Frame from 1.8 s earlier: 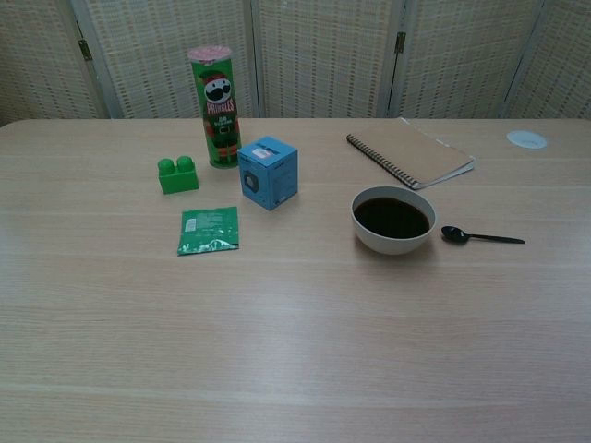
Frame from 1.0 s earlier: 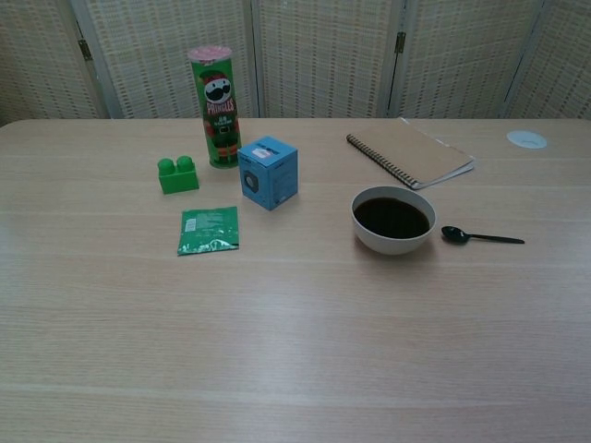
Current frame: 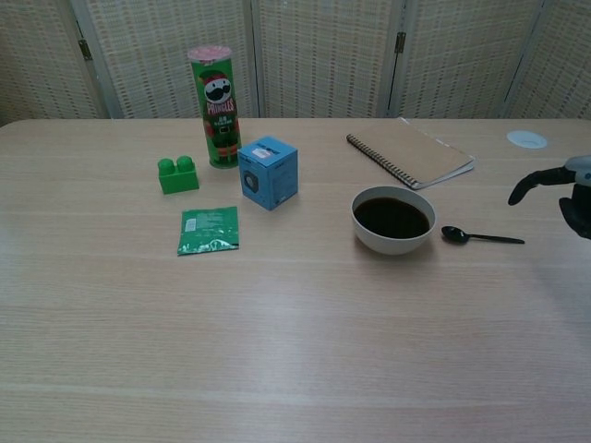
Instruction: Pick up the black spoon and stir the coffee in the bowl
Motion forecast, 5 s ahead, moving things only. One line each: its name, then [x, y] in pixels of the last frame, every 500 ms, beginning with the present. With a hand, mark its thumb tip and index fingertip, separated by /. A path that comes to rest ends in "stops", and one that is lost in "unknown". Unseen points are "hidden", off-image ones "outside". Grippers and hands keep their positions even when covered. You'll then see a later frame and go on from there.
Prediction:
black plastic spoon: [480, 237] [480, 237] [480, 237] [480, 236] [462, 231] [496, 244] [496, 244] [490, 244] [487, 257] [492, 269] [496, 273]
right robot hand: [563, 200]/[511, 203] [521, 211]/[477, 215] [493, 221]/[454, 226] [488, 232]/[452, 236] [503, 248]/[461, 251] [567, 247]/[519, 252] [547, 250]/[500, 256] [547, 259]/[502, 259] [564, 262]/[517, 264] [569, 256]/[521, 259] [550, 238]/[498, 239]

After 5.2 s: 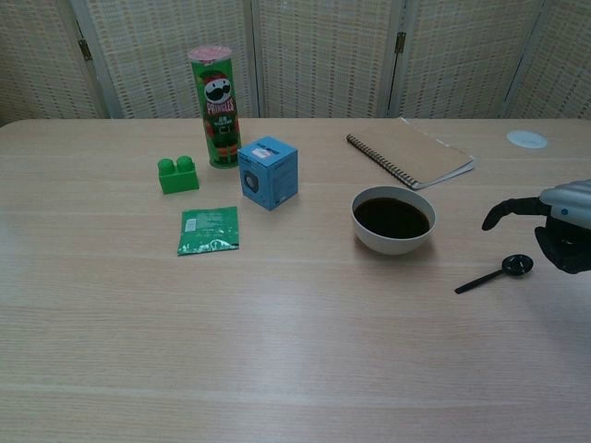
right robot hand: [538, 230]/[485, 229] [519, 233]/[462, 232] [507, 295]/[468, 221] [519, 272]/[489, 240] [495, 283]/[479, 265] [483, 290]/[469, 275] [480, 295]/[470, 281] [482, 291]/[473, 279] [482, 291]/[474, 282] [482, 291]/[477, 286] [483, 293]/[479, 287]

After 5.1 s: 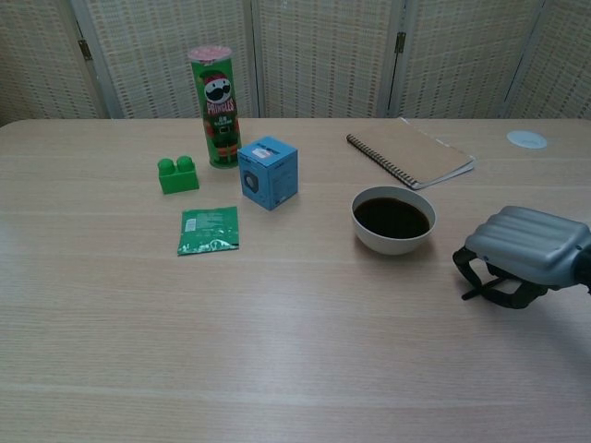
black plastic spoon: [501, 279] [483, 257] [450, 219] [395, 195] [375, 192] [363, 198] [384, 201] [375, 197] [384, 204] [395, 198] [368, 203]
right robot hand: [483, 293]/[479, 287] [466, 264]/[462, 258] [437, 215]/[432, 208] [386, 186]/[381, 179] [368, 178]/[364, 172] [358, 185]/[354, 179] [381, 190]/[378, 184] [370, 183]/[366, 178] [380, 193]/[377, 187] [390, 187]/[387, 180] [361, 191]/[357, 185]

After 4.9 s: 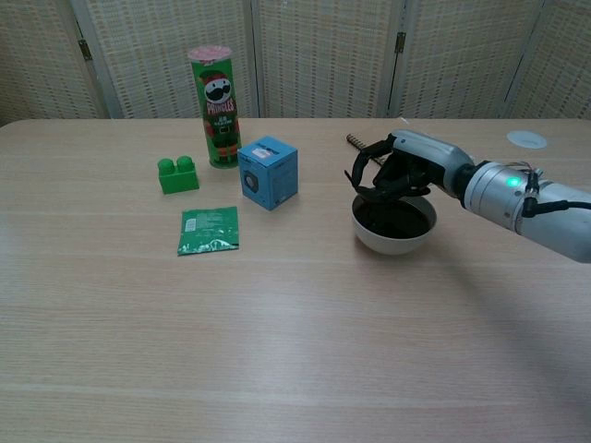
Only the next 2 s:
black plastic spoon: [366, 201] [383, 211] [391, 227] stops
right robot hand: [358, 189]/[355, 184] [376, 201]/[372, 195] [389, 208]/[374, 179] [444, 183]/[420, 135] [510, 155]/[482, 124]

